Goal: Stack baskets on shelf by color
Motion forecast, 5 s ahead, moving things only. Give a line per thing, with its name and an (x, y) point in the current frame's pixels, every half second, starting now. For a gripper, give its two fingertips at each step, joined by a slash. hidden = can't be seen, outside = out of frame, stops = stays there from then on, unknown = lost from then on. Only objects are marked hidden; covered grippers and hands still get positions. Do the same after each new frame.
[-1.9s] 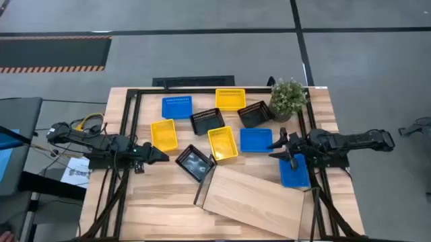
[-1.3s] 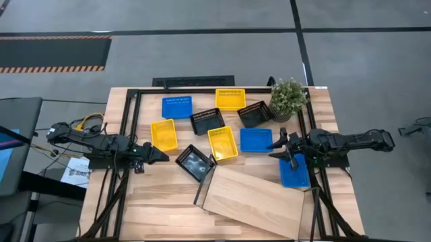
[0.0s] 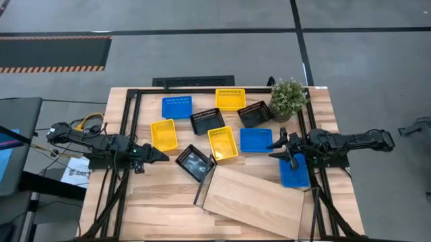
robot's left gripper: (169, 159)/(169, 160) (167, 163)/(163, 174) (169, 152)/(165, 155) (171, 149)/(169, 151) (170, 143)/(170, 144) (163, 130)/(157, 130) (155, 116)/(150, 118) (164, 118)/(164, 122) (166, 120)/(167, 124) stops
robot's right gripper: (268, 156)/(266, 148) (268, 156)/(266, 148) (268, 155)/(266, 148) (267, 151)/(266, 147) (267, 148)/(266, 147) (283, 128)/(278, 125) (288, 115)/(286, 107) (277, 134)/(280, 130) (286, 149)/(293, 143) (288, 157)/(291, 147) (292, 161)/(294, 150)

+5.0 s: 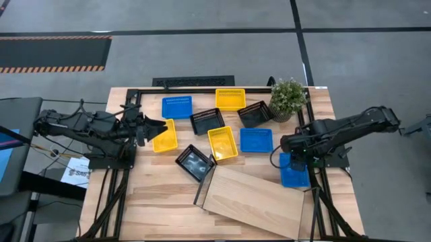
blue plastic basket: (294, 169) (294, 169) (294, 169) (294, 169) (294, 169) (294, 169) (294, 168) (293, 165) (282, 160) (246, 165) (239, 171)
robot's right gripper: (292, 161)/(294, 150) (293, 164)/(294, 153) (293, 167)/(294, 156) (288, 160)/(296, 152) (282, 163)/(292, 161) (279, 170)/(290, 166) (278, 171)/(281, 170) (282, 168)/(283, 168) (277, 162)/(278, 162) (250, 172)/(249, 172) (252, 185)/(252, 184)

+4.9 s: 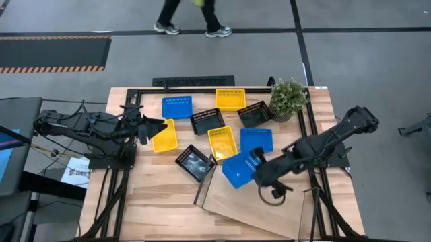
blue plastic basket: (241, 169) (232, 181) (225, 190) (224, 190) stops
robot's right gripper: (253, 181)/(252, 180) (240, 195)/(239, 194) (237, 193)/(236, 192) (236, 193)/(235, 192) (237, 197)/(232, 195) (235, 195)/(229, 191) (236, 195)/(231, 189) (254, 167)/(255, 158) (256, 163)/(257, 152) (254, 157)/(255, 147) (253, 156)/(254, 149)

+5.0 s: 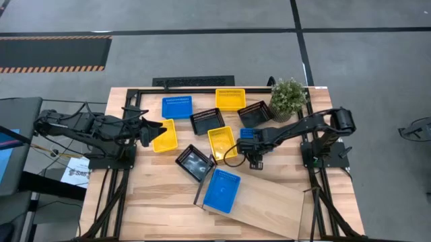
blue plastic basket: (257, 140) (259, 141) (252, 133) (240, 158) (229, 181) (226, 188) stops
robot's right gripper: (253, 156)/(254, 149) (255, 151)/(255, 151) (249, 144)/(249, 144) (244, 175)/(244, 174) (235, 196)/(235, 196) stops

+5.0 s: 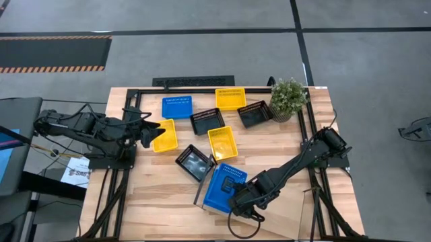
robot's right gripper: (237, 195)/(236, 195) (237, 195)/(236, 195) (235, 197)/(234, 196) (234, 197)/(232, 196) (234, 197)/(232, 195) (234, 197)/(231, 195) (234, 197)/(226, 192) (231, 199)/(225, 192) (227, 198)/(226, 191) (228, 201)/(229, 197) (229, 200)/(229, 199)

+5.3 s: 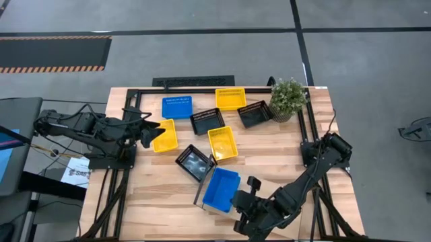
robot's left gripper: (160, 124)/(165, 129) (161, 125)/(165, 129) (161, 125)/(165, 129) (161, 125)/(166, 129) (164, 130)/(168, 135) (171, 139)/(176, 145) (176, 146)/(181, 153) (179, 163)/(184, 170) (189, 178)/(193, 187) (194, 186)/(198, 195) (195, 185)/(199, 193)
robot's right gripper: (230, 200)/(230, 200) (233, 195)/(233, 194) (233, 197)/(233, 197) (231, 197)/(232, 196) (225, 185)/(225, 184) (221, 183)/(221, 183) (224, 187)/(224, 187) (230, 187)/(230, 186) (229, 188)/(229, 187) (226, 194)/(226, 193) (227, 197)/(227, 196)

